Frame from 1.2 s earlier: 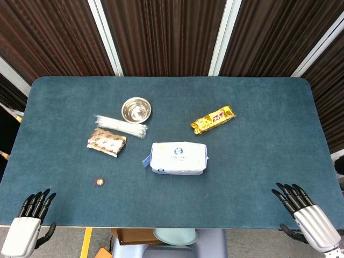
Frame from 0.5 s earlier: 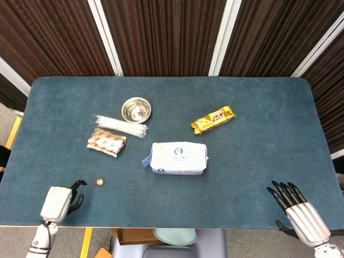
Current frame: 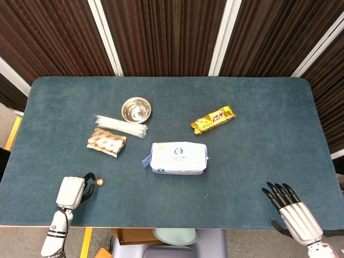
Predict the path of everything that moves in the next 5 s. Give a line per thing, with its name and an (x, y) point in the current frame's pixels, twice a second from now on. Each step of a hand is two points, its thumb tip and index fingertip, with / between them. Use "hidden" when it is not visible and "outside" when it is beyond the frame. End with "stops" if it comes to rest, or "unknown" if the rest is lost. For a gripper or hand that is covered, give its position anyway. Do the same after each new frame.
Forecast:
small golden bell with red string: (99, 182) (99, 182) (99, 182) (99, 182) (99, 182) (99, 182) (100, 182) (98, 180) (90, 171) (94, 177) (95, 178)
left robot hand: (93, 184)/(95, 179) (97, 183)/(98, 178) (99, 183)/(100, 178) (100, 183)/(100, 179) (100, 183)/(99, 179) (99, 183)/(99, 180) (99, 183)/(98, 179) (96, 181)/(96, 177) (89, 173)/(88, 170) (92, 178)/(91, 175) (93, 178)/(92, 175)

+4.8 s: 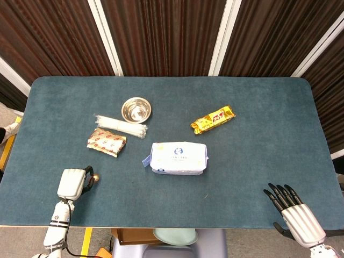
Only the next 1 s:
left robot hand: (93, 178)/(92, 175) (92, 178)/(91, 176) (91, 180)/(92, 163)

